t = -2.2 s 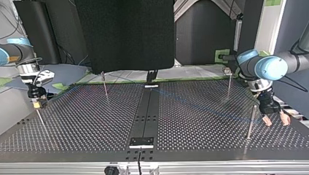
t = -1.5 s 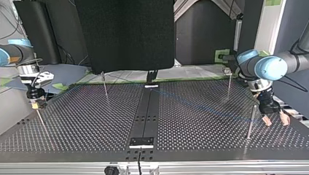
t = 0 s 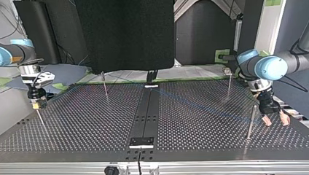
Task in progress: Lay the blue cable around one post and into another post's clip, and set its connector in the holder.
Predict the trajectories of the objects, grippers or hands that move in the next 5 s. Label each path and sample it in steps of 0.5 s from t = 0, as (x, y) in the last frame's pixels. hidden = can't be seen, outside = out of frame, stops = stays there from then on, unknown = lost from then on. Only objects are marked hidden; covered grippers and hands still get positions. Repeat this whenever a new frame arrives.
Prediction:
robot's left gripper: (274, 119) (274, 119) (275, 119) (274, 118) (265, 114) (265, 111) (256, 109) (253, 100) (256, 93) (276, 95) (275, 105)

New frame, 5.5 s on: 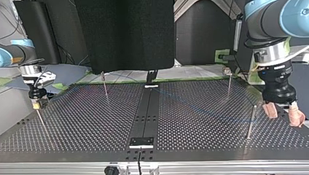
robot's left gripper: (282, 111) (287, 117) (275, 104) (268, 93) (266, 93) (266, 92) (265, 93) (266, 95) (266, 101) stops

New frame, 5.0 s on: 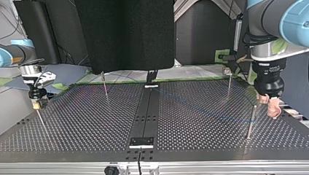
robot's left gripper: (269, 100) (269, 100) (250, 96) (220, 84) (199, 69) (181, 52) (176, 37) (171, 26) (169, 30) (167, 35) (165, 40)

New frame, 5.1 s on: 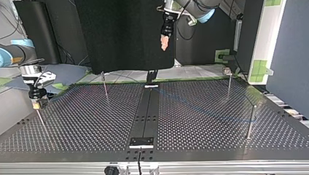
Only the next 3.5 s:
robot's left gripper: (165, 41) (165, 46) stops

